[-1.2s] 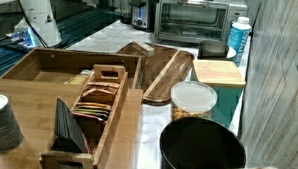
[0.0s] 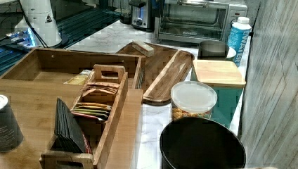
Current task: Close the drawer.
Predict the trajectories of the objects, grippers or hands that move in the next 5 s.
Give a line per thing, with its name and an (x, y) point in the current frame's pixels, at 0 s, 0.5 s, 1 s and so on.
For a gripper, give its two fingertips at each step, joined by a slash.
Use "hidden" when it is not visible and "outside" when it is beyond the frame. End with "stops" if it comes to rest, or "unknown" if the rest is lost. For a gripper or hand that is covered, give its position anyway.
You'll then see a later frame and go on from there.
wooden drawer: (79, 71) (79, 71) (79, 71) (79, 72) (78, 73) (77, 74) (74, 78) hidden hidden hidden hidden
black robot gripper: (157, 17)/(159, 16) (148, 28)/(149, 27) (139, 39)/(140, 38) (128, 47)/(130, 45) (117, 51)/(118, 49) (106, 55)/(107, 53) (98, 61)/(99, 59) (93, 69)/(95, 67) (86, 79)/(89, 76) (81, 86)/(84, 84) (81, 87)/(83, 84)

